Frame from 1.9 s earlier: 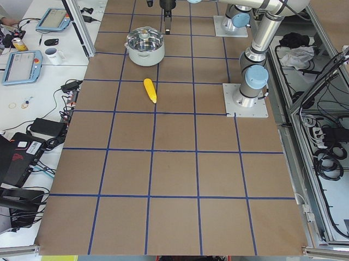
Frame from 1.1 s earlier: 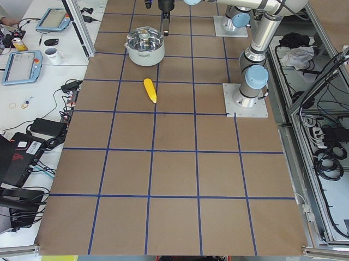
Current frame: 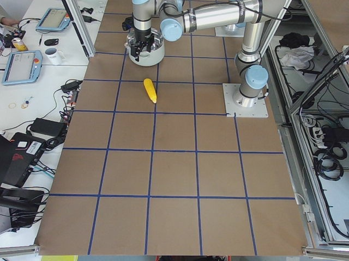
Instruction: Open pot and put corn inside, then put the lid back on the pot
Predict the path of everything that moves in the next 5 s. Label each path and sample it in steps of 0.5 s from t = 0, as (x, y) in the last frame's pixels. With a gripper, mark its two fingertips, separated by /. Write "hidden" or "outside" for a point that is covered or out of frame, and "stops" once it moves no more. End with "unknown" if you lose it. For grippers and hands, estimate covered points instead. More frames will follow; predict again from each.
yellow corn cob: (150, 90) (150, 90) (150, 90) (150, 90) (150, 90) (150, 90) (150, 90) (149, 90) (150, 84) (148, 70) (144, 54)
glass pot lid: (145, 38) (145, 38) (145, 38) (146, 34) (151, 21) (155, 8) (164, 0) (166, 0) (166, 0) hidden hidden
right gripper: (137, 60)/(149, 52) (136, 70)/(150, 63) (136, 79)/(150, 74) (136, 87)/(151, 82) (139, 89)/(152, 85) (142, 91)/(153, 87) (144, 92)/(153, 88) (144, 89)/(152, 87) (146, 84)/(153, 80) (144, 71)/(150, 67) (142, 55)/(144, 50)

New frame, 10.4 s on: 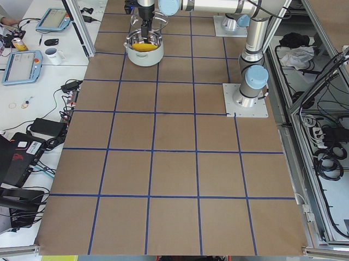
glass pot lid: (149, 20) (147, 27) (146, 33) (145, 37) stops
left gripper: (146, 15)/(146, 13) (144, 22)/(144, 19) (142, 29)/(143, 26) (141, 32)/(141, 29) (140, 33)/(141, 30) stops
right gripper: (146, 42)/(146, 37) (149, 40)/(149, 35) (153, 38)/(153, 33) (154, 40)/(154, 34) stops

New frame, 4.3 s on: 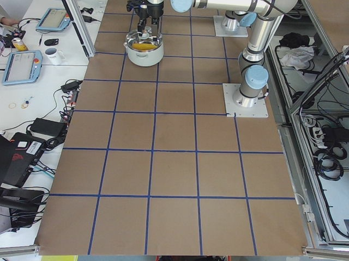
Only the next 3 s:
left gripper: (140, 35)/(141, 32) (140, 35)/(140, 31) (140, 36)/(140, 31) (141, 30)/(141, 25) (142, 27)/(142, 22) outside outside

